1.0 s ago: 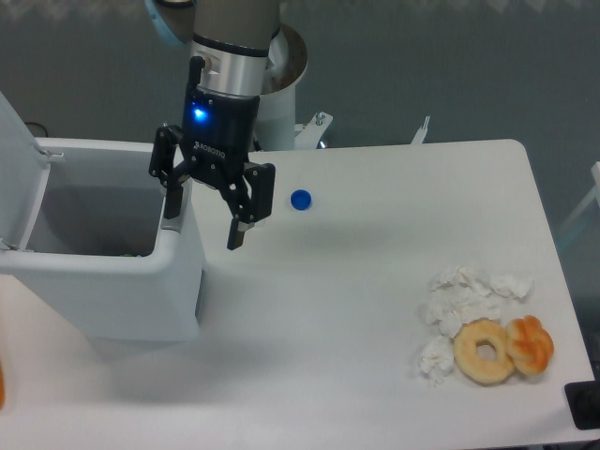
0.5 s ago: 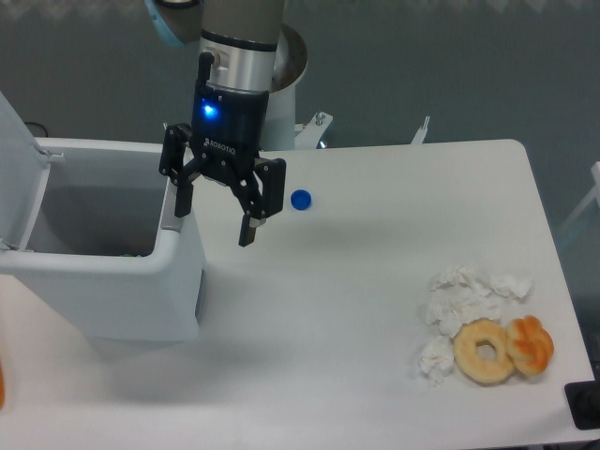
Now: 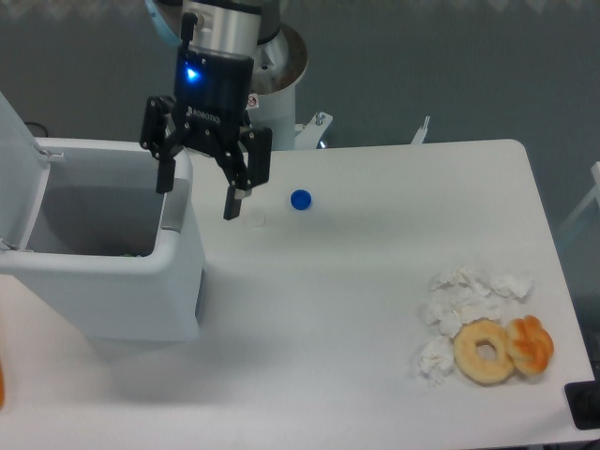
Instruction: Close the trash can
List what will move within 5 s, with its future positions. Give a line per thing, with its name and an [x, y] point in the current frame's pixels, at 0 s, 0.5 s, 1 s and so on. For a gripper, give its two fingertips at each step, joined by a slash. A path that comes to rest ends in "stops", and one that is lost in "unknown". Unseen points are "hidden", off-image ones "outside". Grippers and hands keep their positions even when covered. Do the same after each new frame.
white trash can lid: [9, 172] [9, 172] [9, 172] [9, 172] [9, 172] [9, 172] [9, 172] [17, 163] [42, 170] [67, 188] [79, 195]
gripper: [228, 216]/[166, 191] [158, 163]/[88, 137] [59, 78]/outside outside outside outside outside outside [6, 162]/outside [72, 188]/[4, 149] [101, 209]/[35, 172]

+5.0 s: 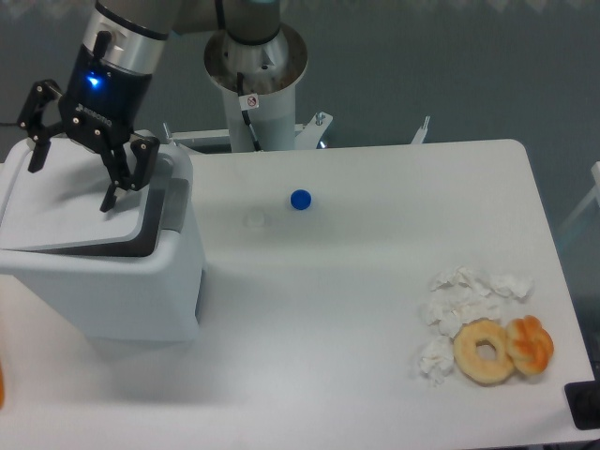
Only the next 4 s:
gripper: [101, 209]/[35, 172] [115, 213]/[51, 178] [130, 217]/[67, 183] [133, 218]/[70, 185] [136, 219]/[73, 186] [136, 220]/[75, 187] [137, 220]/[76, 187] [135, 215]/[73, 181] [231, 217]/[162, 191]

